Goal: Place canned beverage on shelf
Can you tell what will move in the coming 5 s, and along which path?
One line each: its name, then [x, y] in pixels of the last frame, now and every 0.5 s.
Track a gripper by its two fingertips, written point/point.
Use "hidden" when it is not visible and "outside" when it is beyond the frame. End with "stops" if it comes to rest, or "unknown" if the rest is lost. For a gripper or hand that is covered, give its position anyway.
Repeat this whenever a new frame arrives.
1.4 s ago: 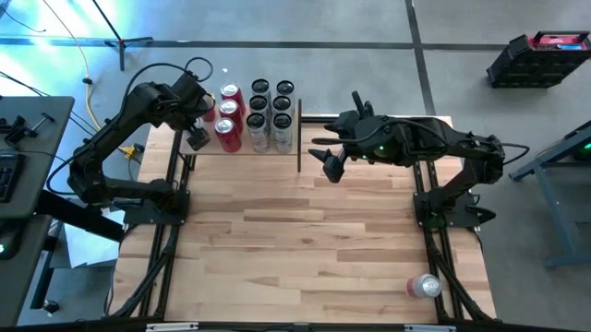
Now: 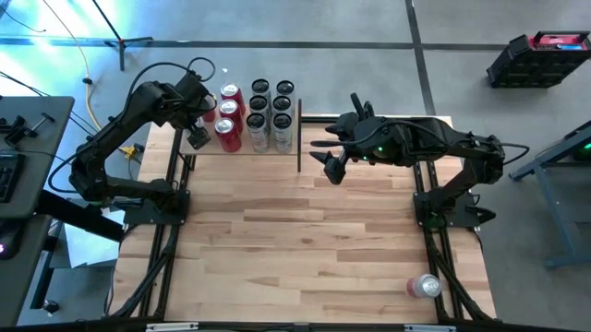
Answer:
robot's left gripper: [186, 118]/[199, 134] [186, 117]/[199, 134] [179, 113]/[195, 132] [172, 119]/[188, 138] [177, 126]/[194, 143] [175, 116]/[194, 133] [181, 127]/[203, 135] [189, 123]/[211, 128] [183, 119]/[206, 125] [180, 116]/[204, 122] [181, 113]/[205, 120]

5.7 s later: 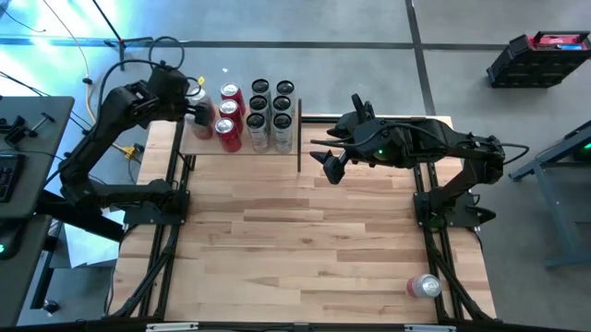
robot's left gripper: [183, 106]/[207, 112] [196, 107]/[218, 114] [199, 112]/[221, 121] [199, 112]/[216, 118] [201, 111]/[211, 114] [203, 115]/[210, 117] [201, 119]/[208, 121] [199, 118]/[206, 121] [192, 123]/[199, 125] [200, 133]/[205, 134] [198, 124]/[204, 126]

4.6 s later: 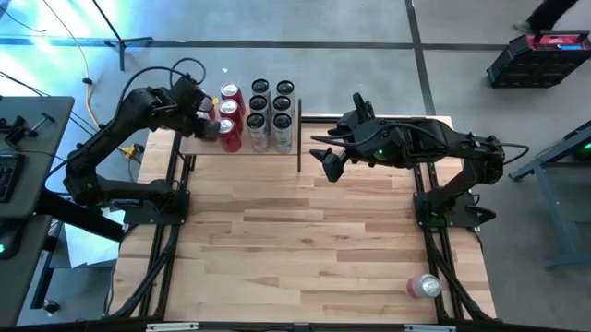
robot's left gripper: [200, 131]/[205, 132] [198, 123]/[204, 124] [197, 123]/[203, 124] [200, 120]/[206, 122] [205, 90]/[210, 92] [209, 96]/[214, 97] [210, 106]/[216, 107] [208, 106]/[213, 107] [206, 98]/[211, 100] [198, 86]/[203, 88] [196, 81]/[199, 85]
robot's right gripper: [311, 150]/[327, 133] [310, 150]/[327, 133] [310, 151]/[326, 133] [311, 148]/[327, 131] [314, 148]/[332, 132] [330, 145]/[350, 133] [328, 150]/[348, 139] [327, 150]/[347, 138] [328, 144]/[348, 131] [321, 153]/[339, 137] [335, 190]/[354, 175]

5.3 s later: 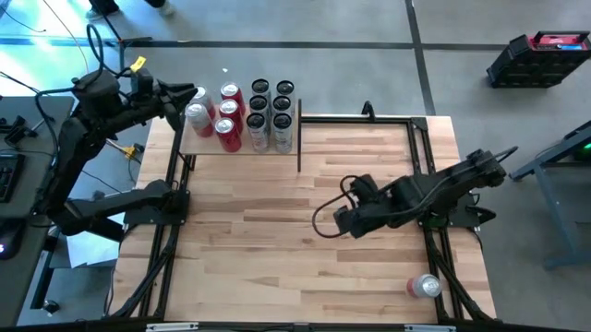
silver and red can: [424, 286] [424, 286] [424, 286] [424, 286] [424, 286] [424, 286] [424, 286] [425, 287] [418, 284] [411, 282] [378, 258]
robot's left gripper: [194, 85]/[197, 89] [188, 99]/[191, 103] [186, 102]/[189, 106] [187, 104]/[189, 108] [189, 109]/[191, 114] [189, 109]/[191, 113] [189, 113]/[191, 116] [189, 113]/[191, 117] [189, 113]/[191, 117] [185, 114]/[188, 118] [181, 119]/[183, 123]
robot's right gripper: [341, 212]/[361, 203] [328, 256]/[350, 250] [368, 300]/[391, 286] [405, 310]/[426, 292] [425, 301]/[436, 275] [426, 298]/[434, 272] [426, 299]/[433, 273] [436, 302]/[442, 276] [434, 304]/[440, 278] [425, 298]/[432, 280] [378, 272]/[392, 259]

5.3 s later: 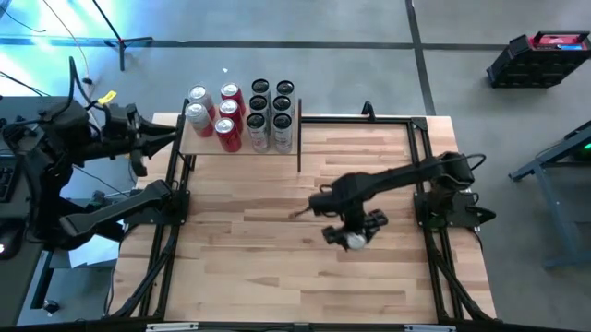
silver and red can: [354, 240] [333, 231] [321, 227] [317, 226] stops
robot's left gripper: [178, 129]/[179, 134] [165, 137]/[166, 142] [156, 144]/[157, 151] [148, 146]/[149, 154] [155, 144]/[156, 155] [189, 156]/[187, 166] [182, 160]/[172, 176] [195, 120]/[186, 135] [207, 87]/[201, 102] [257, 119]/[251, 135] [281, 173]/[286, 193]
robot's right gripper: [350, 252]/[369, 245] [320, 236]/[339, 236] [312, 233]/[331, 234] [305, 228]/[326, 230] [298, 224]/[321, 227] [300, 204]/[322, 202] [305, 167]/[327, 164] [324, 156]/[346, 150] [327, 185]/[346, 171] [336, 205]/[350, 184] [364, 192]/[373, 168]

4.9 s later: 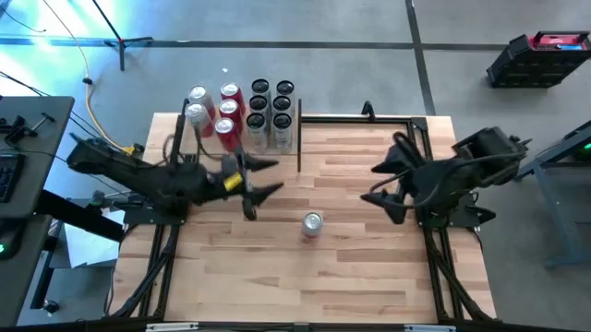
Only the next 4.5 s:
robot's left gripper: [279, 161]/[284, 181] [287, 210]/[292, 228] [292, 228]/[297, 245] [293, 229]/[298, 246] [296, 223]/[304, 242] [300, 220]/[306, 240] [306, 208]/[312, 229] [315, 209]/[322, 230] [314, 205]/[325, 223] [315, 208]/[323, 222]
robot's right gripper: [360, 197]/[370, 173] [366, 178]/[378, 153] [357, 181]/[371, 157] [352, 173]/[370, 153] [350, 170]/[369, 153] [350, 171]/[369, 154] [350, 176]/[368, 159] [351, 185]/[368, 166] [352, 190]/[369, 171] [352, 190]/[369, 171]

